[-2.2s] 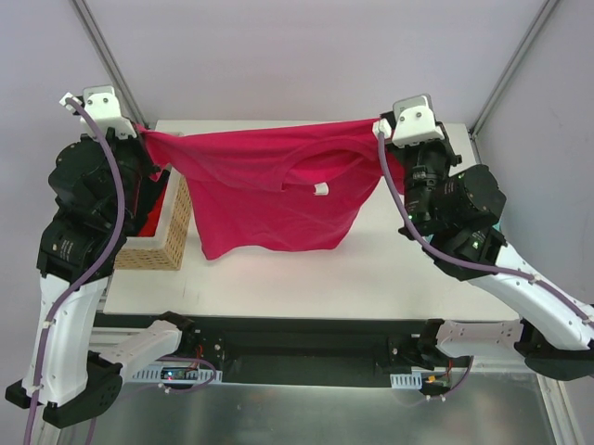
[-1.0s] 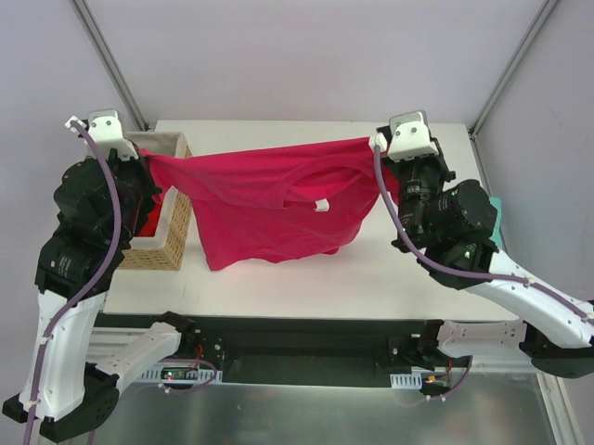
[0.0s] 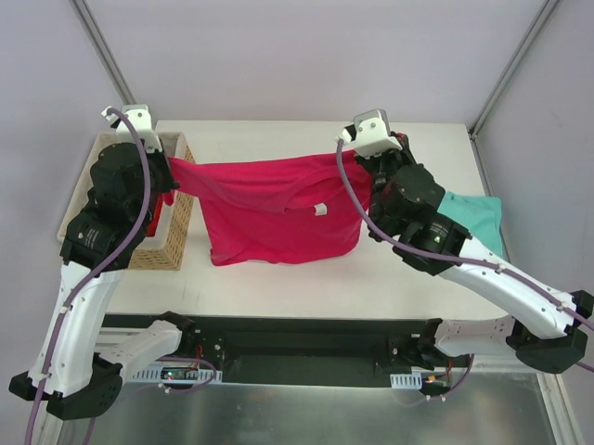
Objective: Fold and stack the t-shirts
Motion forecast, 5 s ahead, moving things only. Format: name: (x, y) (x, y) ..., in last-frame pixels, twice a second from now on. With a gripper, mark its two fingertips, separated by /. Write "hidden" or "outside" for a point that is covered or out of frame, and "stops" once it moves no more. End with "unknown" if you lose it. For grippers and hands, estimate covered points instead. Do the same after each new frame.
magenta t-shirt: (277, 206) (271, 204) (269, 203) (267, 203) (269, 200) (271, 198) (272, 197) (272, 197) (271, 197) (271, 197) (263, 201)
robot's right gripper: (402, 135)/(402, 135) (396, 131)/(396, 131) (393, 129)/(393, 129) (394, 129)/(394, 129) (394, 122)/(394, 122) (394, 119)/(394, 119) (395, 119)/(395, 119) (395, 119)/(395, 119) (396, 118)/(396, 118) (396, 118)/(396, 118) (386, 121)/(404, 115)

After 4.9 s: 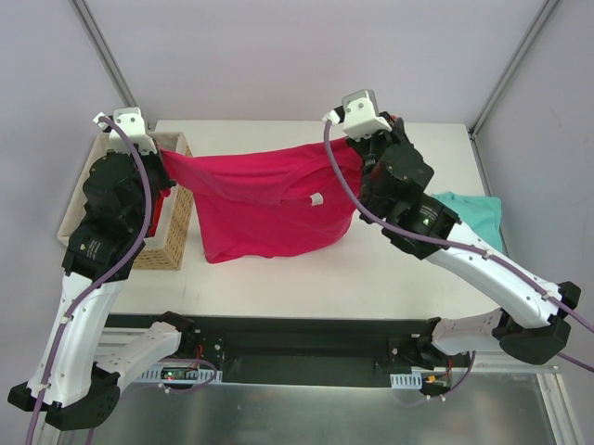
magenta t-shirt: (271, 197) (207, 228) (209, 227) (222, 229) (232, 232) (241, 234) (245, 235) (252, 239) (256, 243) stops
robot's left gripper: (155, 150)/(157, 150) (155, 150)/(157, 150) (173, 147)/(175, 147) (220, 155)/(221, 155) (263, 166)/(264, 167) (290, 183)/(292, 184) (303, 191)/(304, 192) (296, 190)/(312, 201) (285, 182)/(301, 192) (248, 163)/(265, 169) (239, 161)/(255, 167)
robot's right gripper: (393, 119)/(397, 118) (369, 124)/(408, 109) (368, 126)/(403, 112) (358, 118)/(393, 103) (357, 108)/(391, 93) (367, 99)/(402, 85) (371, 96)/(407, 82) (376, 95)/(413, 82) (380, 99)/(416, 87) (371, 110)/(402, 100) (349, 148)/(376, 141)

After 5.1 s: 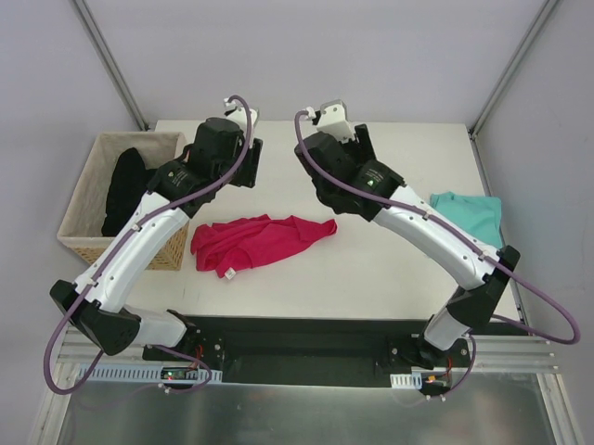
magenta t-shirt: (256, 243) (256, 243) (256, 243) (256, 243) (256, 243) (256, 242) (266, 236) (282, 225) (315, 217) (323, 212) (327, 210)
robot's left gripper: (238, 163)/(255, 168) (229, 164)/(246, 168) (224, 166)/(241, 170) (219, 168)/(236, 173) (215, 169)/(233, 173) (213, 169)/(230, 173) (211, 168)/(228, 172) (213, 171)/(230, 175) (219, 177)/(233, 179) (222, 184)/(235, 186) (233, 189)/(244, 189)
robot's right gripper: (345, 156)/(370, 150) (332, 194)/(344, 192) (313, 223)/(323, 221) (299, 236)/(309, 235) (296, 240)/(305, 239) (304, 236)/(304, 236) (331, 193)/(331, 193) (364, 160)/(364, 160) (374, 124)/(374, 124) (360, 115)/(360, 115) (355, 115)/(355, 115)

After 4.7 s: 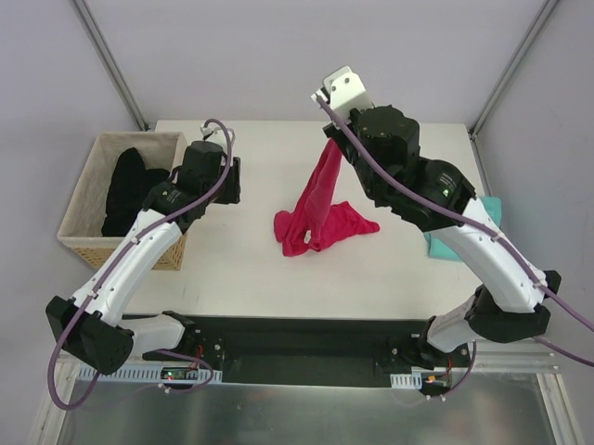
magenta t-shirt: (321, 211) (332, 210) (333, 216) (334, 218) (334, 216) (332, 218) (332, 219) (333, 219) (334, 219) stops
robot's left gripper: (225, 186)/(238, 187) (240, 190)/(250, 191) (243, 191)/(253, 192) (249, 202)/(259, 203) (263, 237)/(272, 239) (270, 251)/(278, 253) (281, 260)/(289, 263) (289, 256)/(296, 258) (294, 260)/(301, 263) (296, 257)/(305, 260) (300, 260)/(301, 260)
robot's right gripper: (352, 117)/(352, 117) (360, 110)/(360, 110) (356, 104)/(356, 104) (356, 101)/(356, 101) (357, 98)/(357, 98) (352, 102)/(352, 102) (351, 102)/(351, 102) (352, 102)/(352, 102) (353, 102)/(353, 102) (355, 102)/(355, 102) (359, 100)/(359, 100)

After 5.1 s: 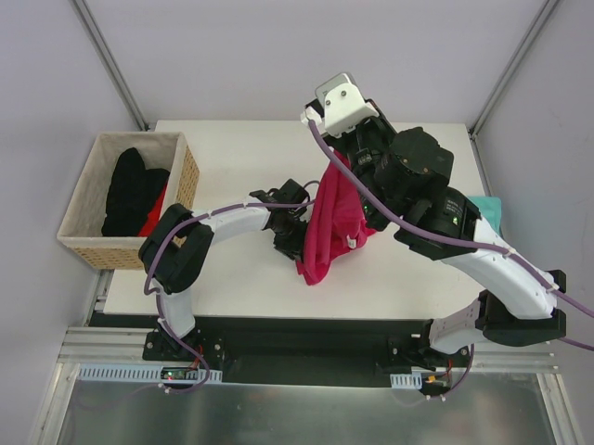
robot's left gripper: (295, 258)/(306, 261) (297, 258)/(304, 261) (296, 258)/(304, 261) (297, 260)/(305, 263) (302, 262)/(309, 264) (304, 264)/(309, 265) (304, 266)/(305, 266) (302, 266)/(307, 267) (300, 266)/(311, 268) (304, 265)/(312, 267) (308, 264)/(311, 265)

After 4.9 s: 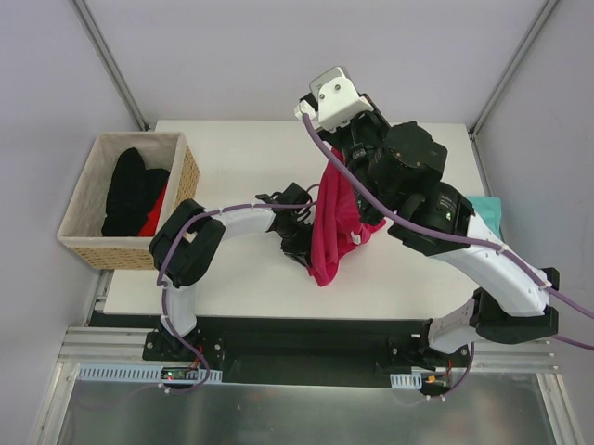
magenta t-shirt: (341, 215) (337, 214) (337, 213) (333, 200) (329, 185) (327, 176) (319, 174) (308, 166) (304, 166) (299, 164) (297, 159)
robot's left gripper: (308, 264)/(312, 265) (307, 263)/(309, 263) (294, 245)/(295, 245) (271, 210)/(272, 211) (236, 169)/(237, 169) (213, 144)/(214, 144) (191, 134)/(192, 134) (175, 123)/(177, 123) (179, 103)/(180, 102) (184, 108)/(186, 107) (172, 100)/(173, 99)
robot's right gripper: (356, 95)/(356, 95) (356, 95)/(356, 95) (367, 100)/(367, 100) (388, 103)/(388, 103) (411, 91)/(411, 91) (441, 63)/(441, 63) (445, 60)/(445, 60) (440, 59)/(440, 59) (439, 63)/(439, 63) (426, 73)/(426, 73) (435, 58)/(435, 58)

